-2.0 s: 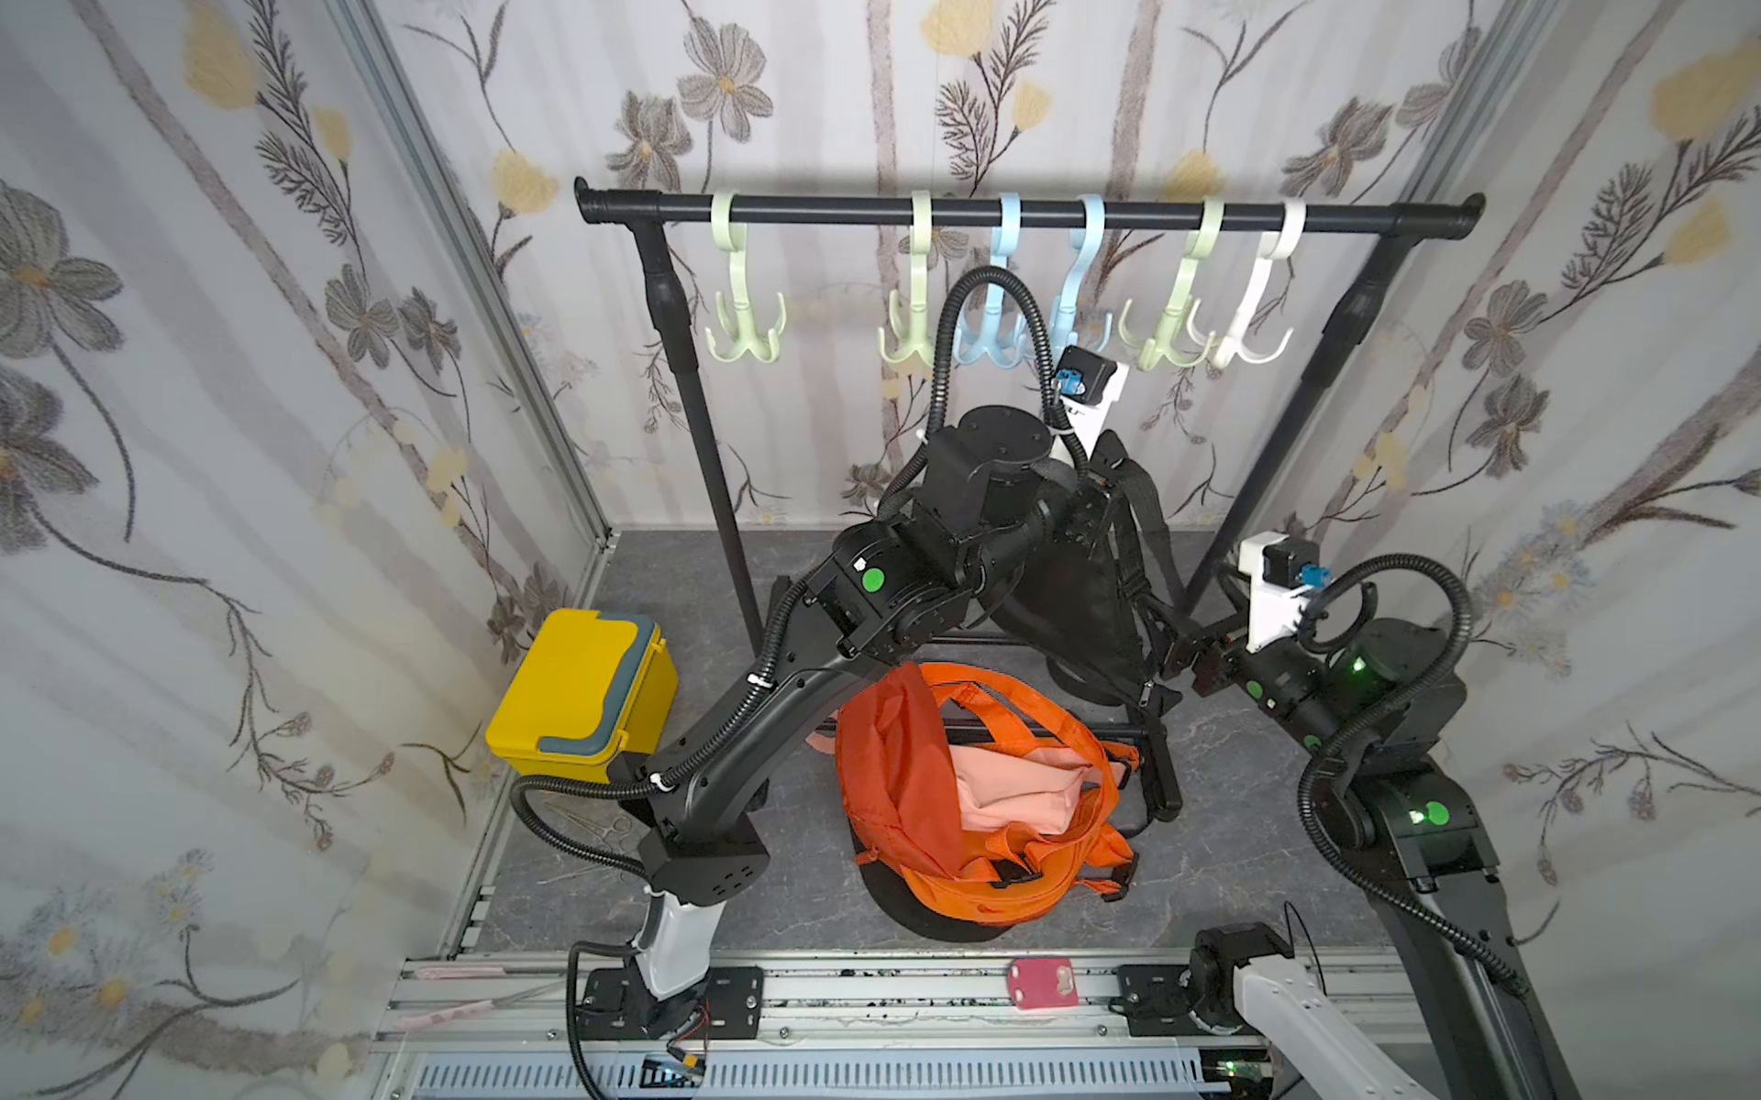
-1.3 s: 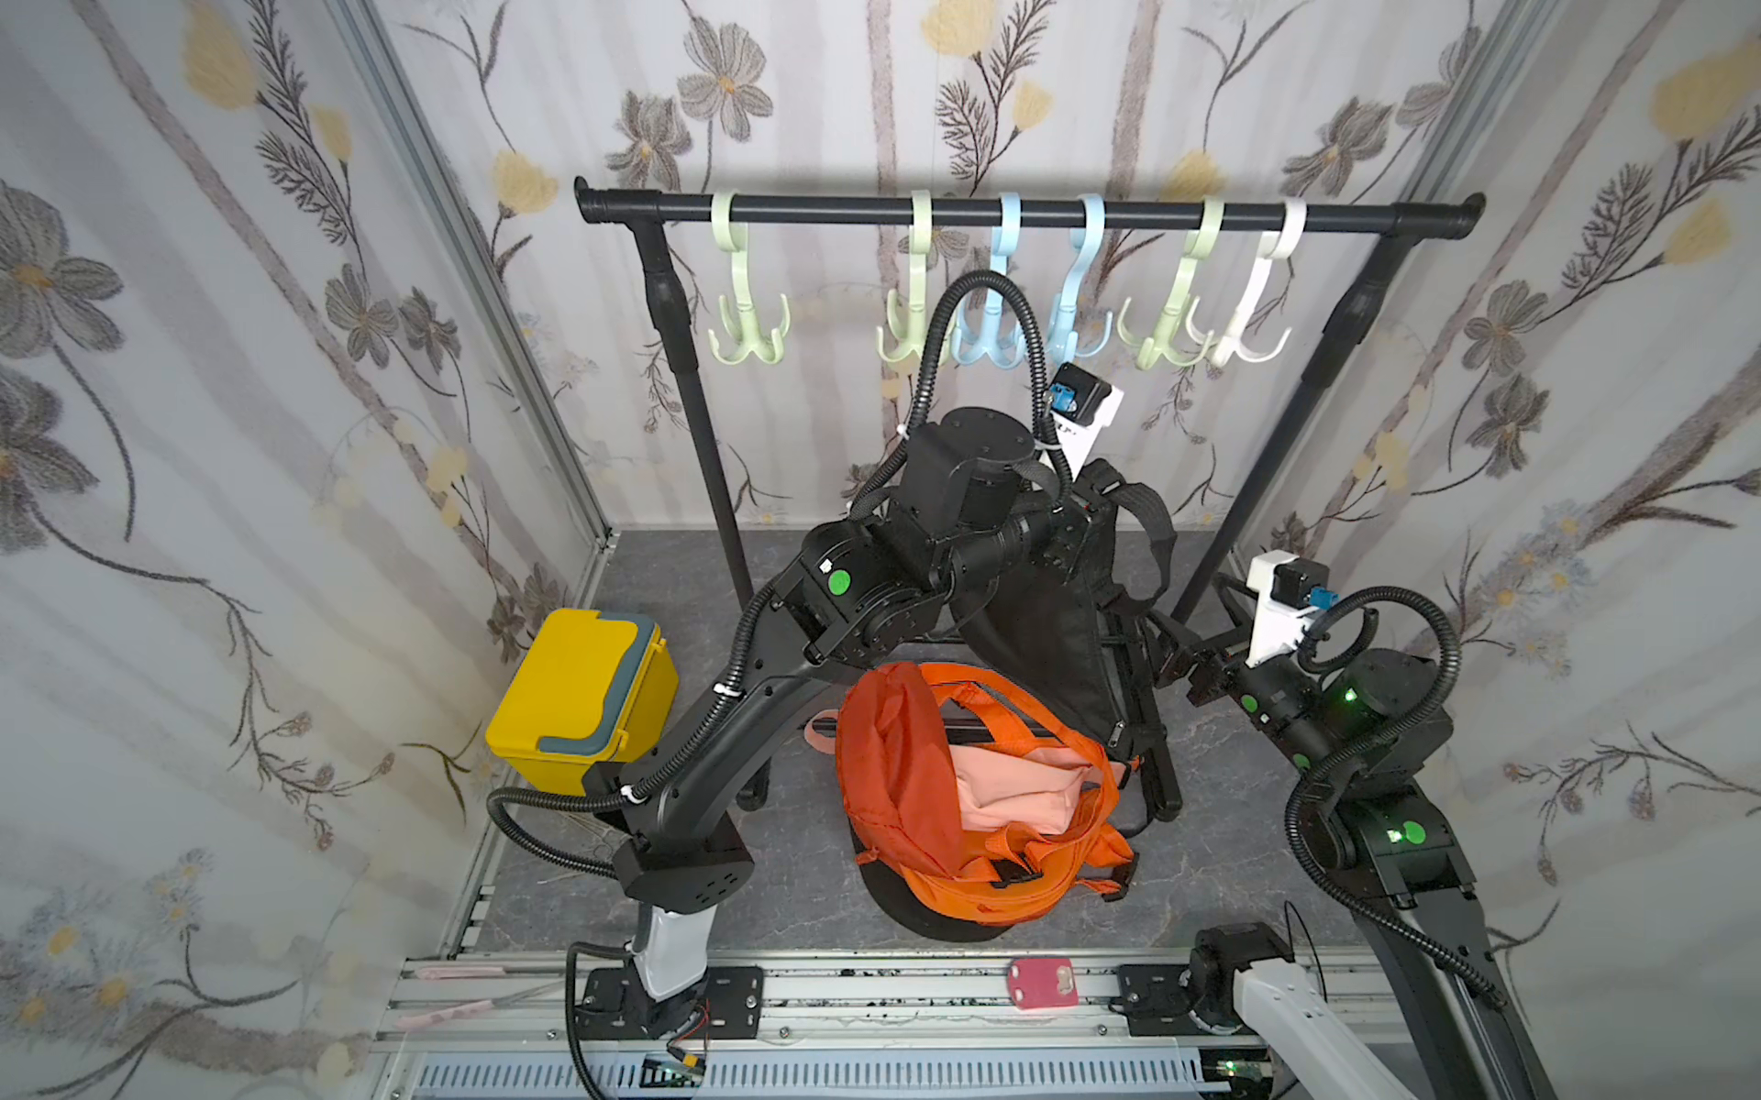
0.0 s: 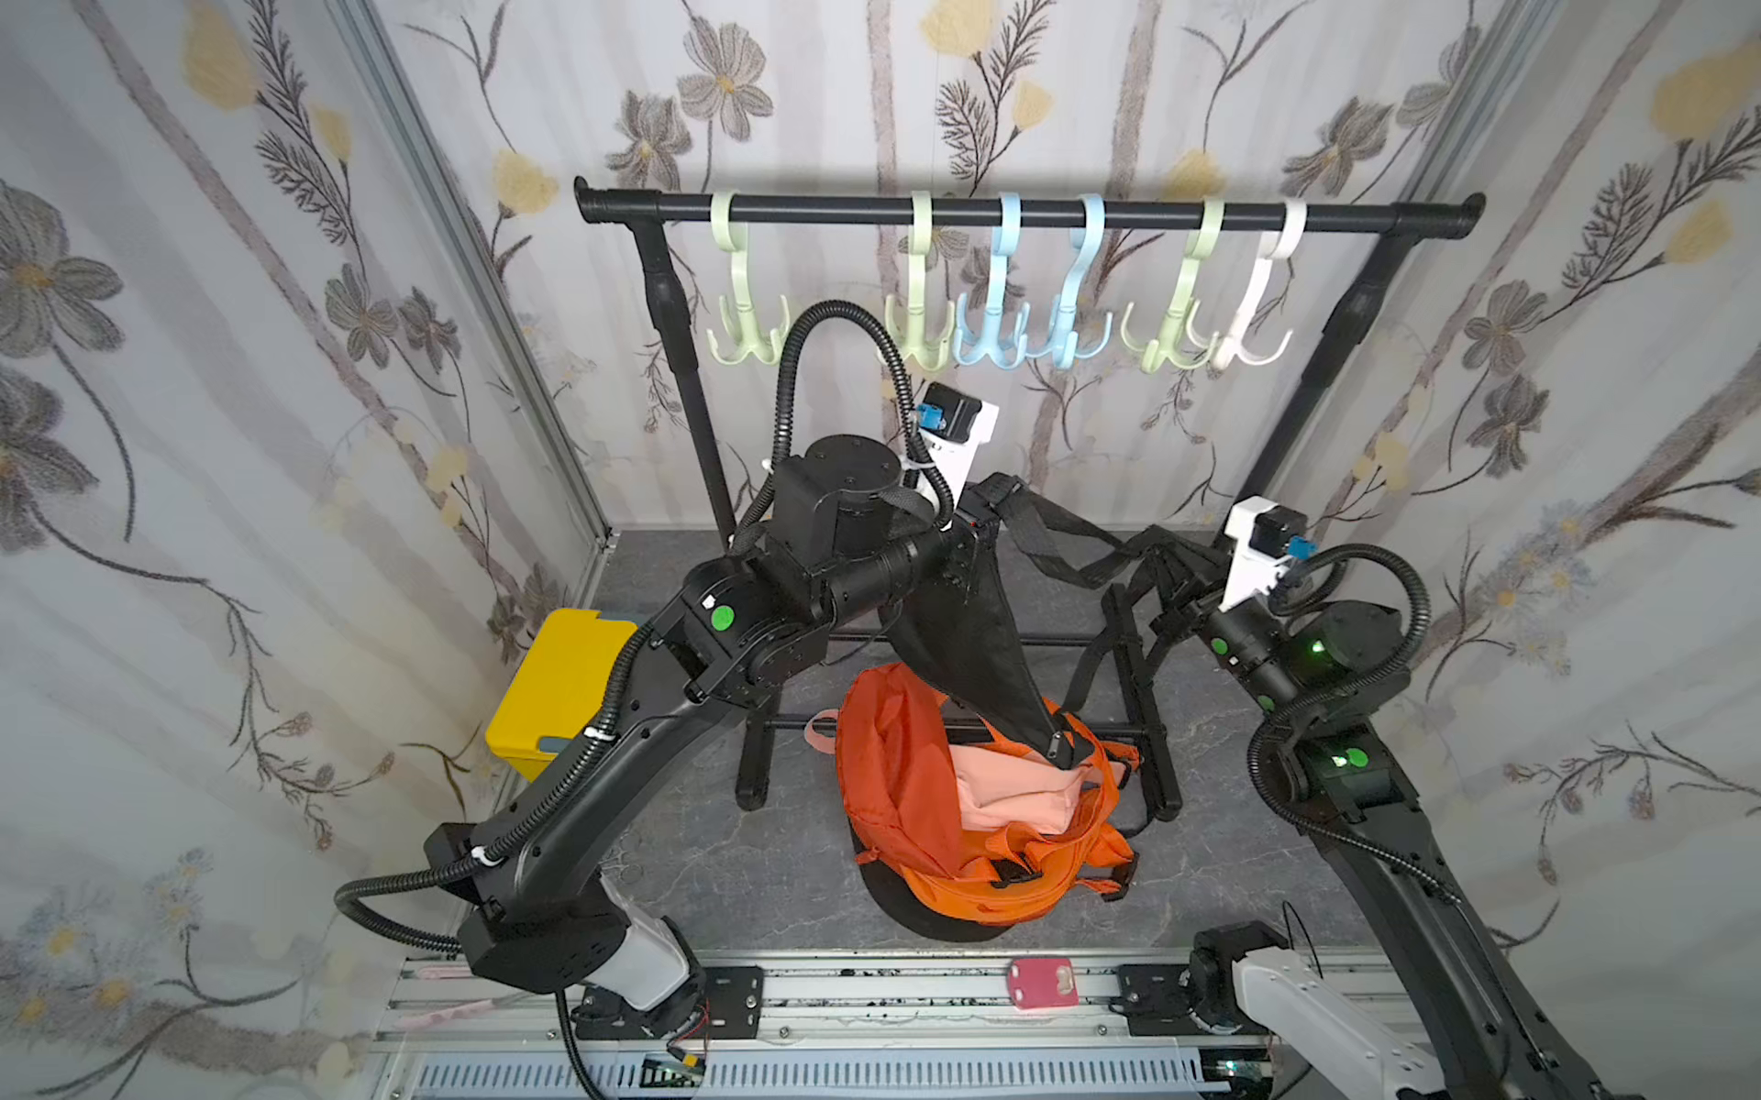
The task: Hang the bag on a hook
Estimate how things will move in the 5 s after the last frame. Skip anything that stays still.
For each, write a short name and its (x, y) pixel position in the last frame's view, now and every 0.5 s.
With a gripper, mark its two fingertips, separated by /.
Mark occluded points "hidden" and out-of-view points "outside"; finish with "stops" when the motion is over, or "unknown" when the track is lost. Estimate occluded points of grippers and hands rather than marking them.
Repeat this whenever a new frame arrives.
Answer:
black sling bag: (980, 616) (991, 583) (1062, 564) (1061, 567) (1053, 608) (1090, 646) (1115, 620) (1124, 601) stops
red-orange sling bag: (930, 778) (930, 778) (930, 778) (930, 778) (930, 778) (930, 778) (930, 778) (928, 765) (922, 733) (915, 713) (905, 705)
white plastic hook: (1258, 291) (1258, 291) (1256, 291) (1252, 291) (1245, 291) (1222, 289) stops
left gripper: (977, 517)/(969, 544) (988, 478)/(982, 506) (1061, 465)/(1055, 493) (1065, 471)/(1059, 498) (1068, 524)/(1062, 552) (1070, 602)/(1065, 635) (976, 657)/(972, 692) (913, 679)/(910, 713) (899, 650)/(894, 681) (892, 626)/(885, 650) (863, 630)/(855, 648)
right gripper: (1153, 547)/(1145, 564) (1304, 407)/(1296, 423) (1321, 319)/(1310, 336) (1262, 332)/(1254, 351) (1252, 403)/(1243, 433) (1258, 500)/(1249, 569) (1204, 595)/(1201, 660) (1167, 656)/(1168, 719) (1155, 667)/(1157, 728) (1052, 711)/(1071, 760) (1075, 698)/(1086, 721)

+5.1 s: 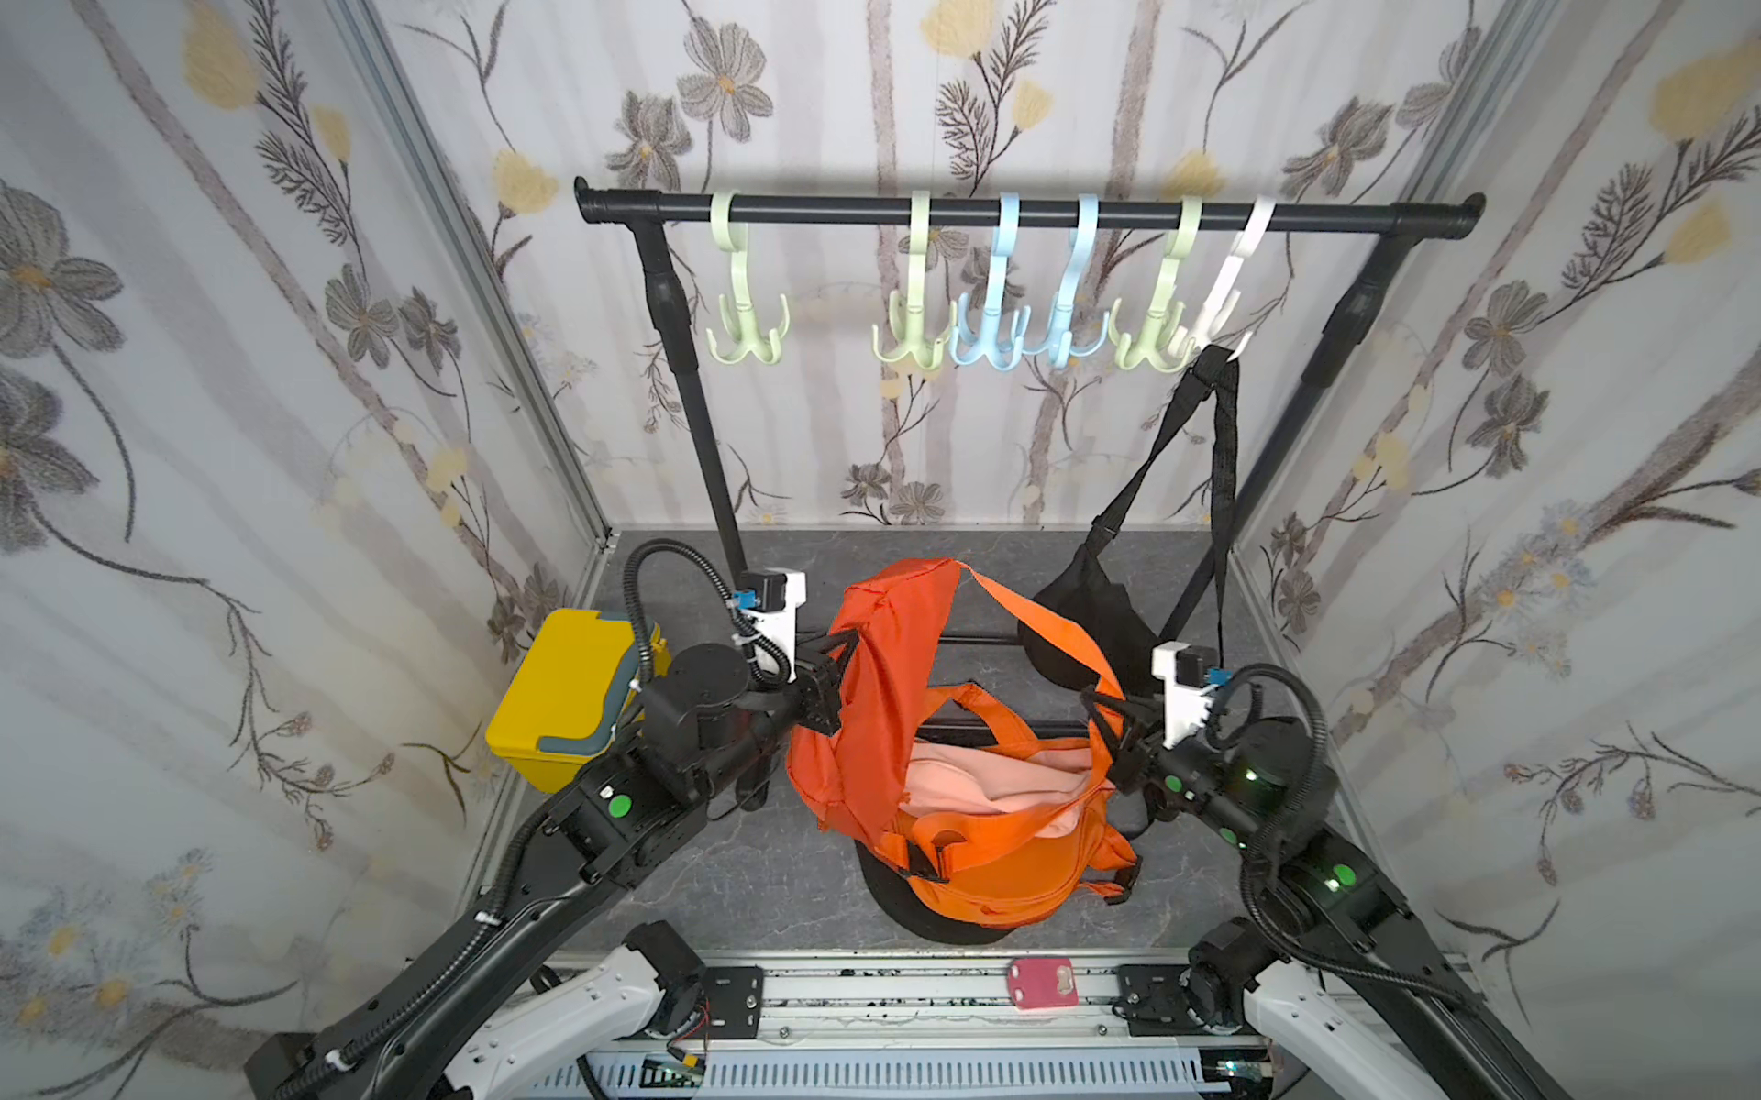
black sling bag: (1117, 597) (1107, 589) (1119, 594) (1118, 593) (1115, 590) (1121, 590) (1130, 589) (1147, 593) (1154, 598) (1147, 595) (1138, 597)
red-orange sling bag: (903, 704) (961, 589) (973, 568) (978, 571) (989, 576) (1001, 581) (1023, 588) (1061, 586) (1064, 560) (1050, 542) (1051, 576)
white plastic hook: (1224, 286) (1224, 286) (1224, 286) (1224, 286) (1224, 286) (1229, 283) (1248, 278) (1276, 278) stops
green plastic hook: (1161, 291) (1161, 291) (1161, 291) (1161, 291) (1162, 290) (1164, 288) (1180, 285) (1215, 284) stops
left gripper: (856, 632)/(848, 649) (888, 531)/(890, 548) (909, 509)/(912, 524) (925, 509)/(927, 522) (947, 510)/(948, 525) (963, 513)/(962, 529) (968, 527)/(970, 541) (998, 534)/(1001, 548) (1017, 495)/(1020, 509) (1009, 474)/(1012, 487) (987, 534)/(990, 549)
right gripper: (1087, 693)/(1095, 709) (1204, 434)/(1200, 450) (1164, 400)/(1159, 414) (1136, 418)/(1131, 433) (1140, 425)/(1134, 441) (1148, 424)/(1140, 441) (1171, 449)/(1162, 466) (1225, 447)/(1214, 464) (1222, 409)/(1211, 425) (1202, 412)/(1191, 429) (1208, 462)/(1198, 480)

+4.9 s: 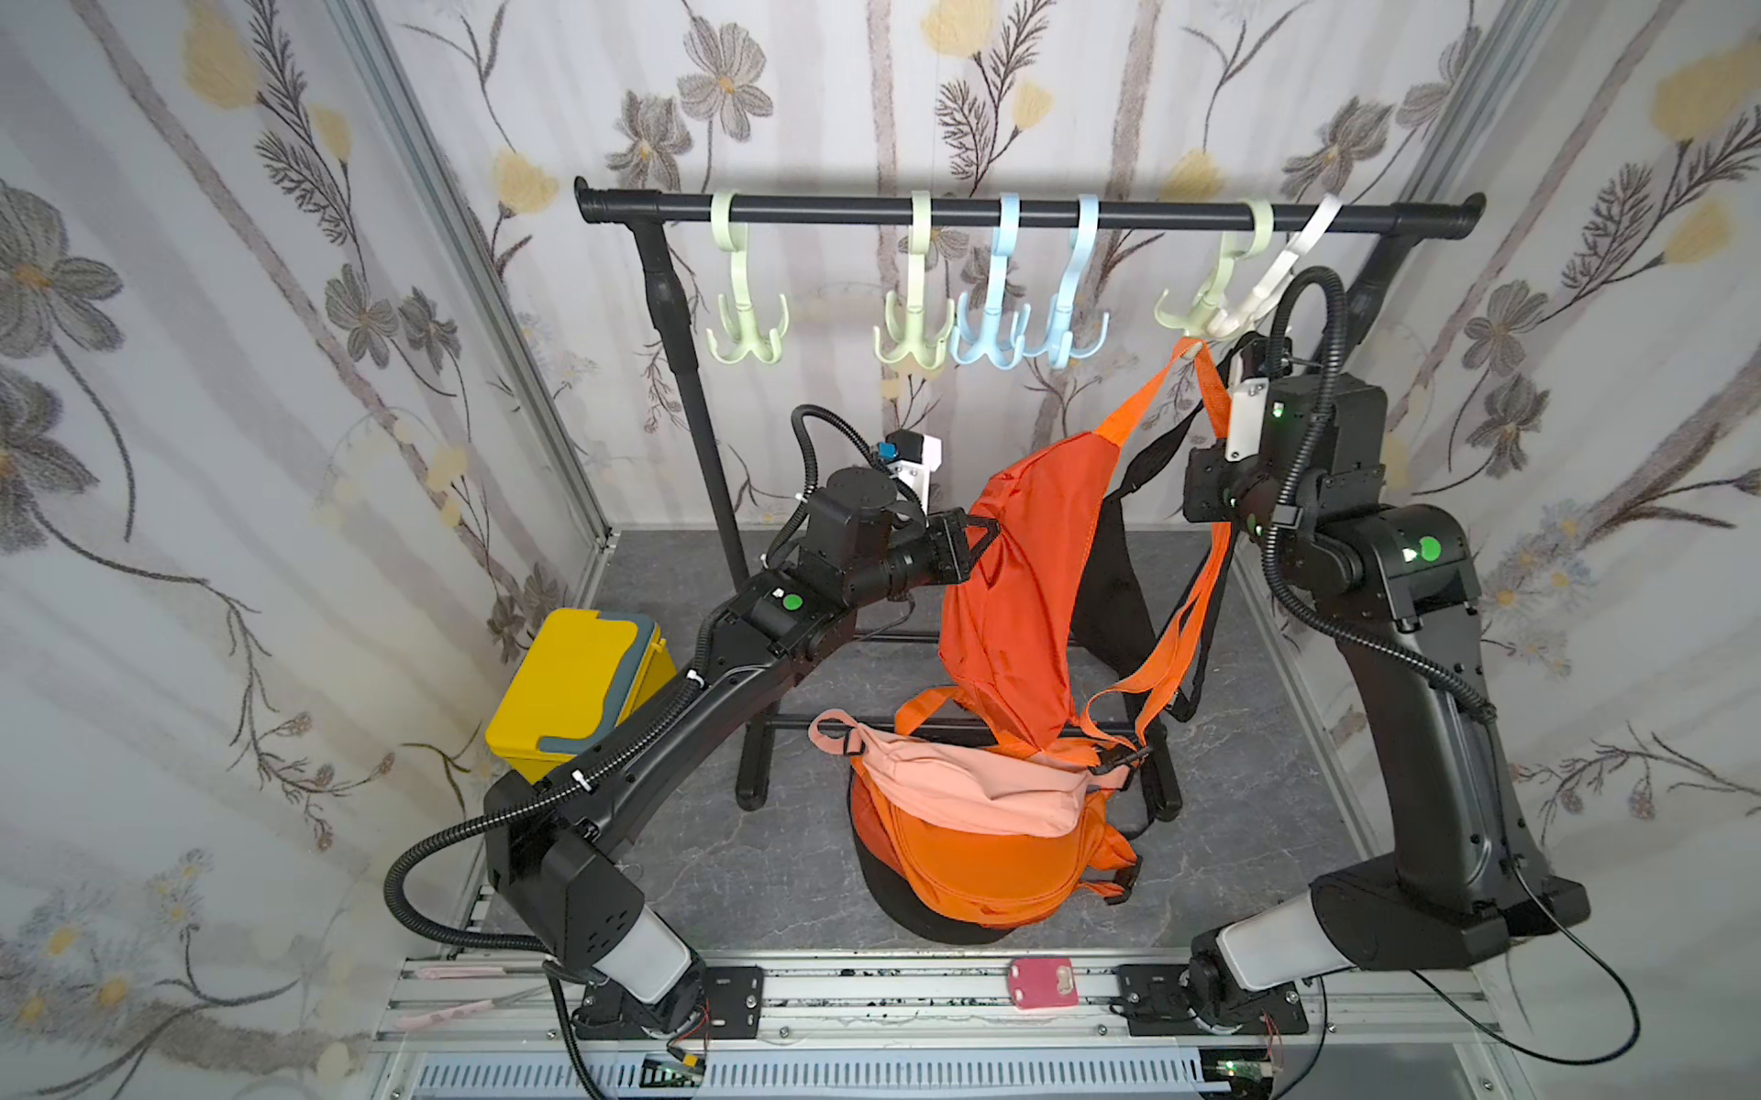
black sling bag: (1134, 597) (1156, 598) (1178, 599) (1200, 599) stops
red-orange sling bag: (1046, 577) (1074, 568) (1103, 559) (1131, 550) stops
pink sling bag: (982, 784) (982, 784) (982, 784) (982, 784) (982, 784) (982, 786) (984, 728) (967, 695) (915, 756) stops
white plastic hook: (1271, 278) (1285, 280) (1299, 281) stops
left gripper: (996, 520)/(999, 533) (953, 591)/(953, 612) (910, 663)/(907, 691) (867, 734)/(861, 770) (880, 770)/(872, 814) (941, 759)/(933, 800) (961, 679)/(955, 704) (973, 646)/(971, 661) (915, 689)/(904, 709) (909, 697)/(898, 716) (899, 707)/(888, 726)
right gripper: (1211, 446)/(1200, 462) (1200, 526)/(1189, 554) (1189, 607)/(1178, 645) (1178, 687)/(1167, 737) (1114, 745)/(1106, 789) (1079, 745)/(1076, 795) (1060, 722)/(1086, 783) (1064, 701)/(1103, 777) (1016, 693)/(1045, 756) (964, 689)/(981, 737) (931, 667)/(941, 699)

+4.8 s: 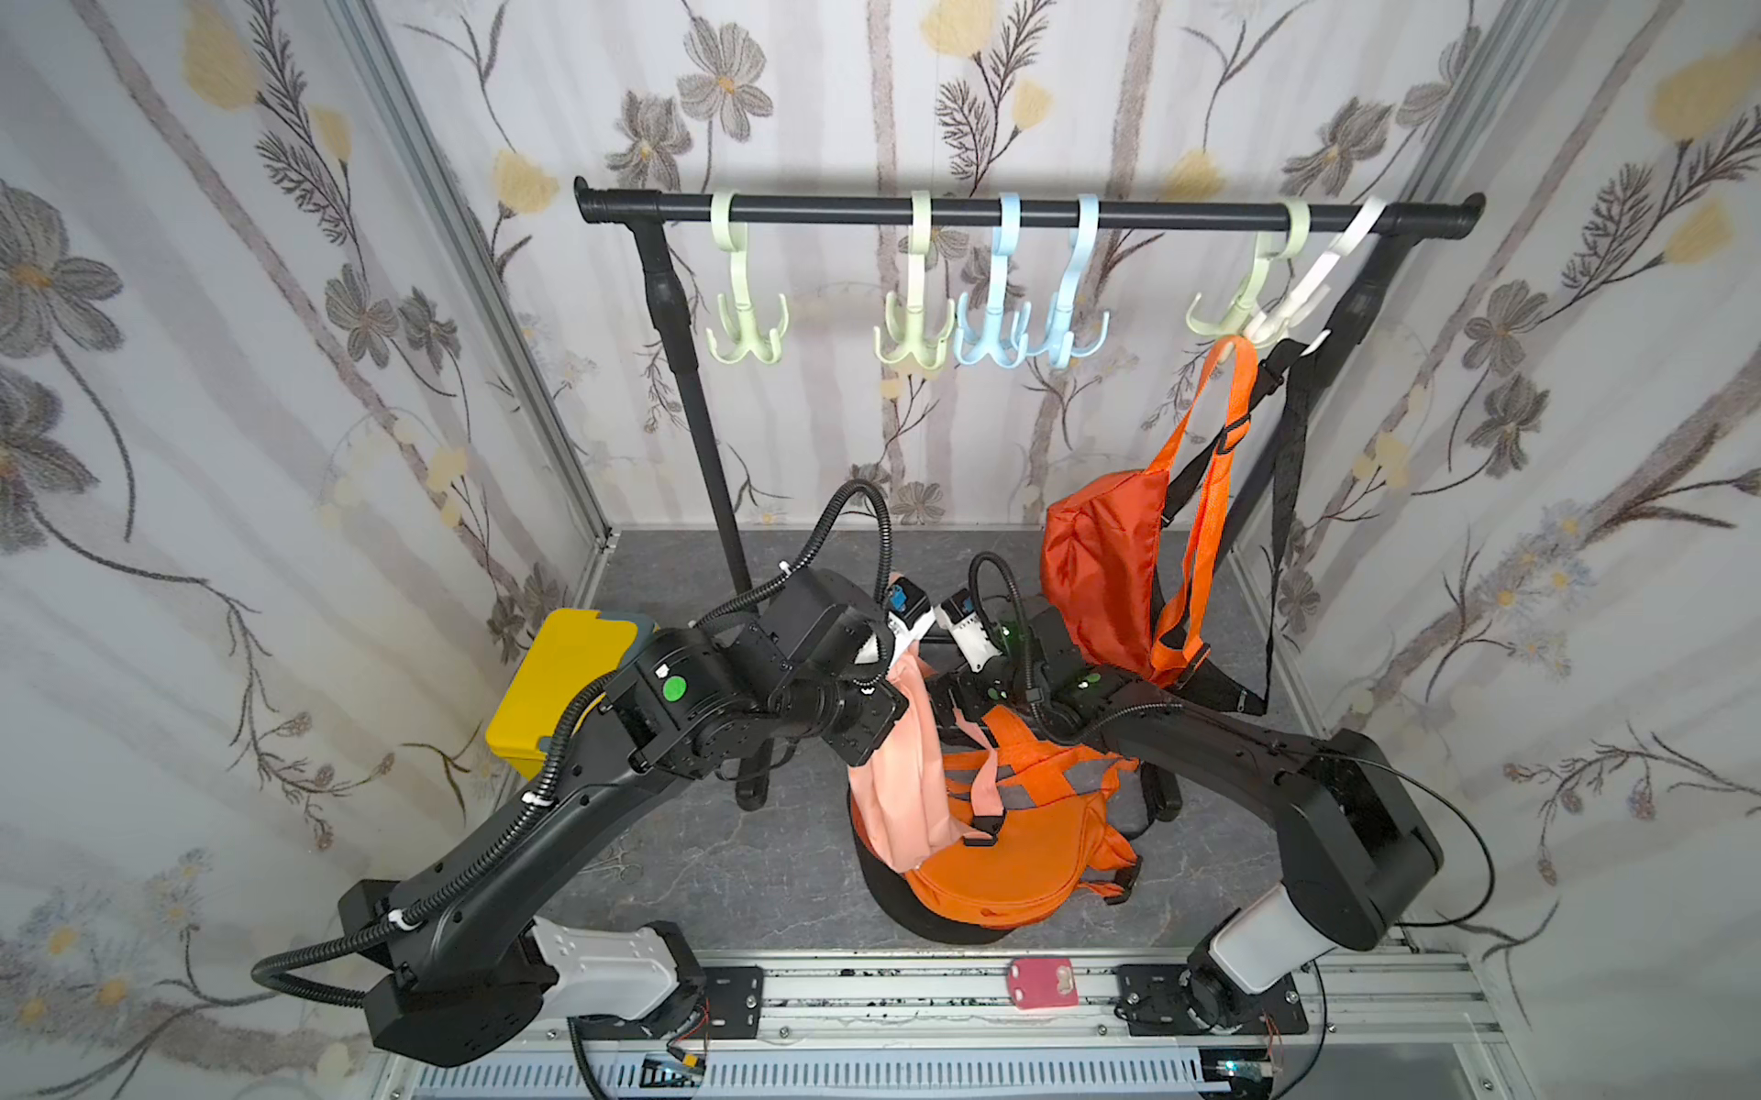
pink sling bag: (908, 754) (894, 754) (937, 666) (971, 575) (963, 544) (980, 595) (1082, 617) (1091, 593) (1047, 551) (1062, 571) (1068, 577)
bright orange sling bag: (993, 833) (993, 833) (993, 833) (993, 833) (993, 833) (993, 833) (993, 833) (993, 833) (995, 833) (1012, 833) (1027, 774)
blue plastic hook: (1065, 291) (1065, 291) (1065, 291) (1065, 291) (1065, 291) (1077, 282) (1181, 285) stops
left gripper: (905, 701)/(894, 720) (889, 715)/(878, 734) (889, 643)/(881, 660) (894, 572)/(891, 588) (905, 542)/(903, 558) (925, 602)/(919, 619) (1018, 653)/(984, 717) (970, 753)/(941, 810) (936, 834)/(925, 877) (947, 838)/(938, 866) (977, 767)/(966, 792)
right gripper: (933, 679)/(947, 723) (927, 649)/(933, 663) (1070, 532)/(1069, 546) (1194, 382)/(1189, 396) (1131, 302)/(1125, 316) (1109, 368)/(1104, 382) (1206, 393)/(1196, 455) (1176, 525)/(1177, 600) (1132, 620)/(1138, 691) (1154, 635)/(1155, 702) (1161, 621)/(1157, 696)

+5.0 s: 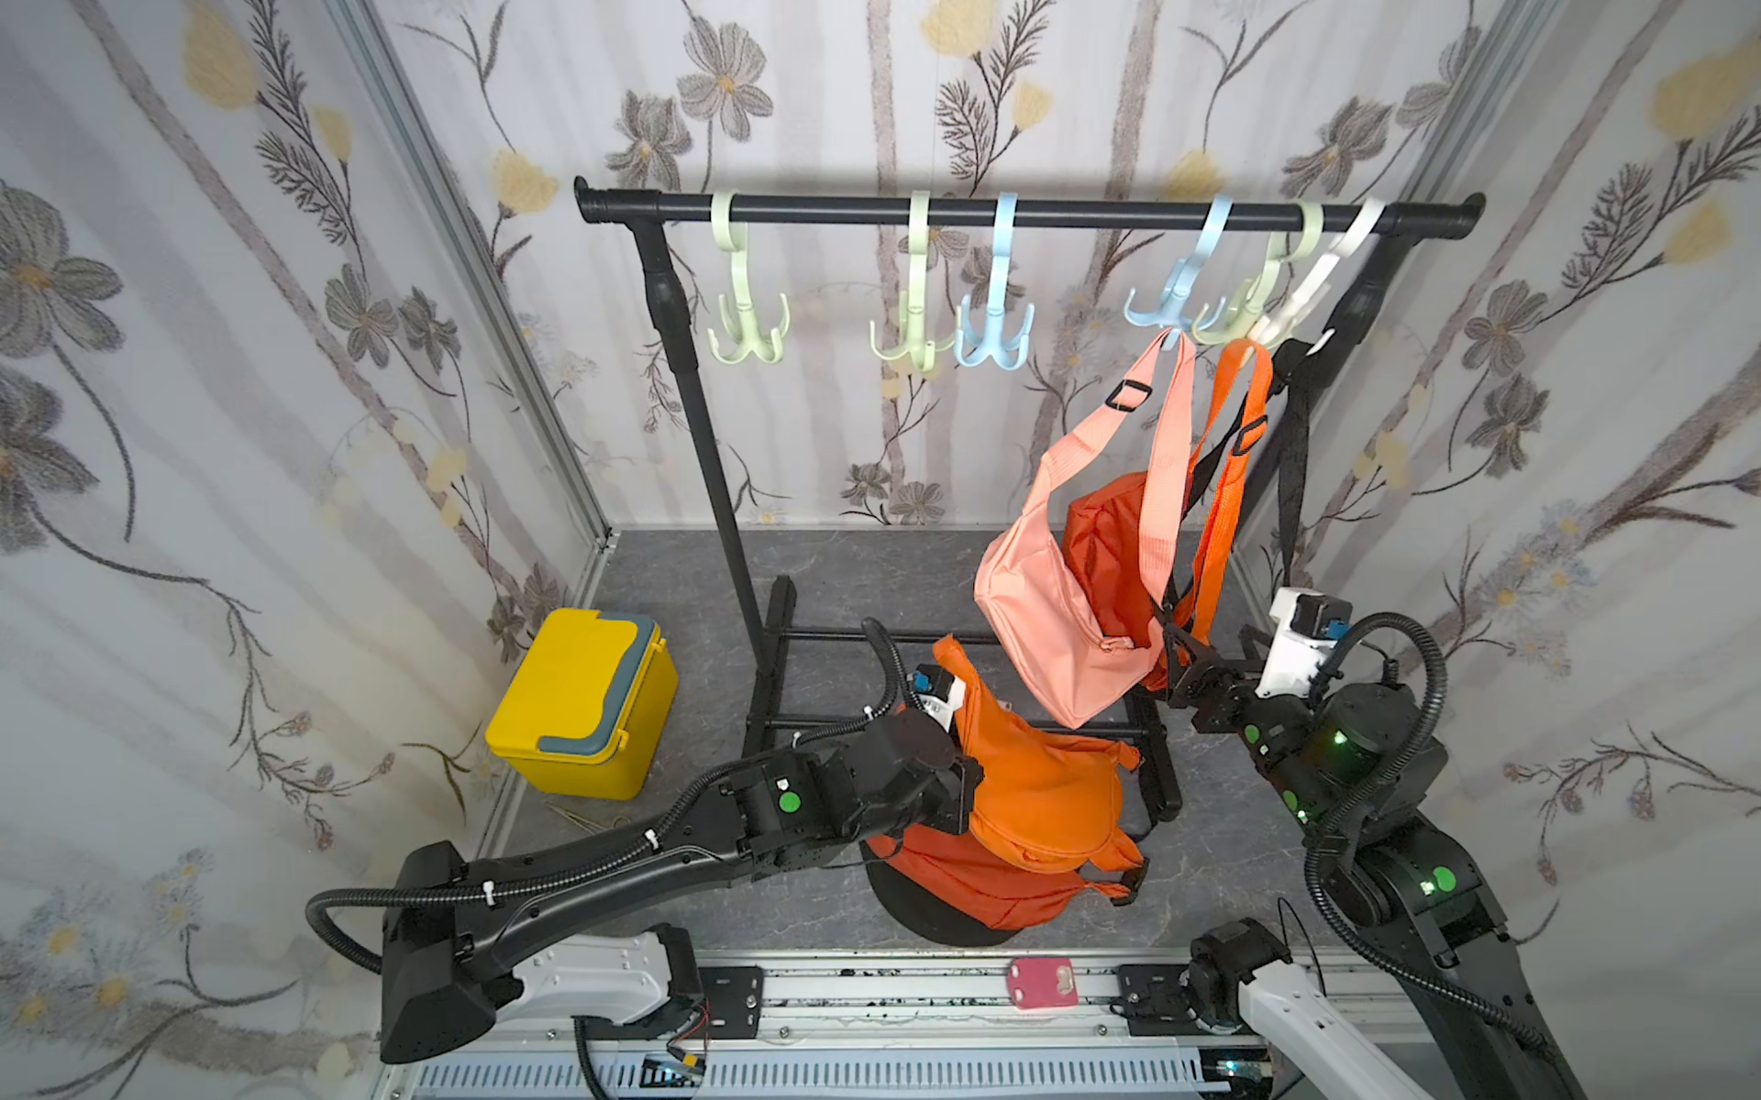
pink sling bag: (1070, 580) (1040, 533) (1054, 561) (1052, 561) (1054, 558) (1055, 560) (1051, 564) (1051, 564) (1055, 564) stops
bright orange sling bag: (1032, 781) (957, 682) (916, 742) (912, 746) (911, 745) (908, 736) (913, 734) (911, 729) (909, 727) (906, 706) (943, 604)
left gripper: (982, 773)/(971, 797) (908, 693)/(897, 718) (872, 742)/(858, 764) (859, 750)/(845, 772) (843, 758)/(831, 779) (832, 750)/(821, 776) (838, 740)/(830, 770) (839, 735)/(831, 765) (833, 730)/(823, 763) (828, 717)/(818, 750) (863, 624)/(862, 655)
right gripper: (1164, 621)/(1158, 696) (1114, 613)/(1142, 693) (982, 654)/(1040, 712) (931, 674)/(977, 716) (908, 621)/(926, 676) (937, 574)/(943, 609) (913, 631)/(966, 682) (898, 594)/(907, 672) (885, 580)/(893, 615) (945, 563)/(953, 578) (1051, 458)/(1051, 474)

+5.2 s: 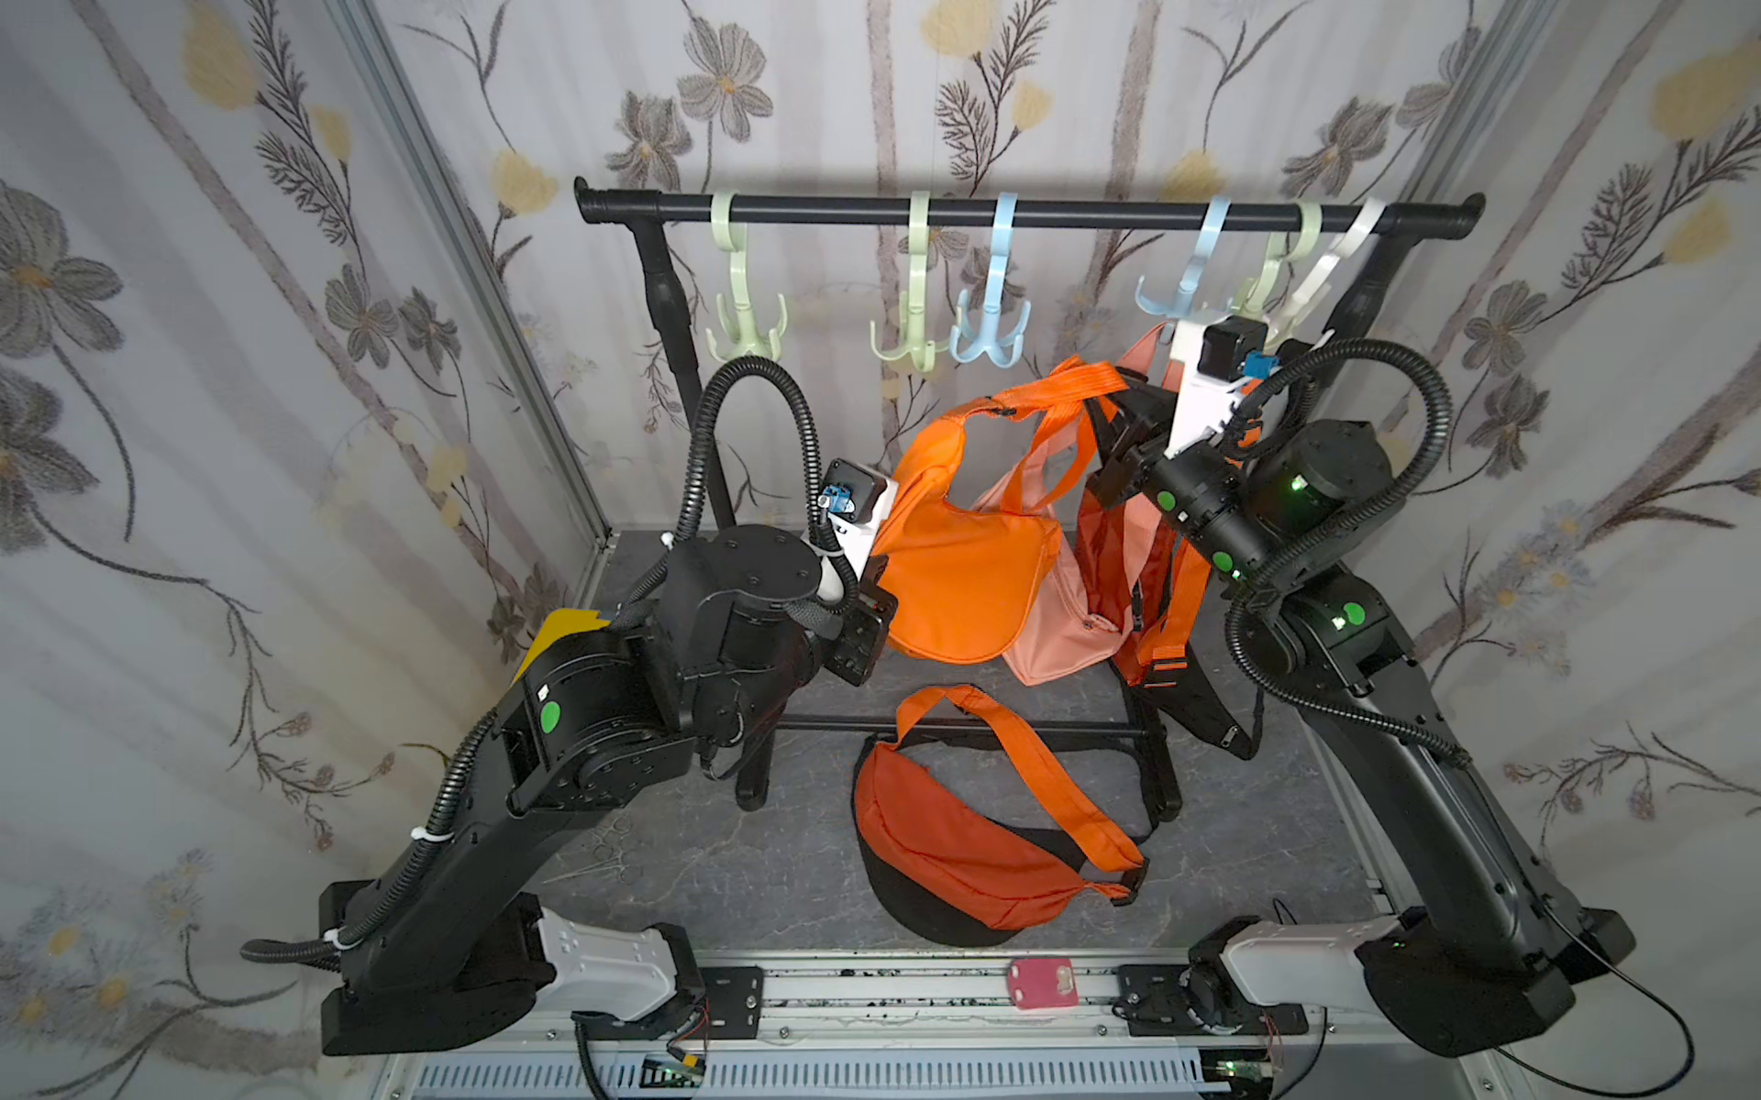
bright orange sling bag: (969, 544) (970, 520) (970, 560) (1000, 564) (1007, 546) (1007, 565) (1059, 561) (1032, 550) stops
blue plastic hook: (993, 291) (991, 289) (990, 285) (1005, 290) (984, 283) (977, 281) (1120, 291) stops
left gripper: (889, 566)/(891, 597) (910, 555)/(903, 580) (920, 578)/(911, 603) (946, 575)/(938, 599) (954, 556)/(946, 581) (952, 574)/(944, 598) (999, 561)/(988, 586) (960, 646)/(925, 707) (880, 742)/(880, 808) (904, 804)/(902, 854) (897, 808)/(900, 833)
right gripper: (1092, 393)/(1087, 410) (1070, 338)/(1063, 352) (1024, 372)/(1018, 386) (1049, 367)/(1041, 381) (1004, 346)/(999, 363) (989, 385)/(986, 402) (1142, 418)/(1136, 440) (1125, 511)/(1125, 591) (1076, 652)/(1087, 712) (1064, 720)/(1078, 778) (1062, 718)/(1076, 778)

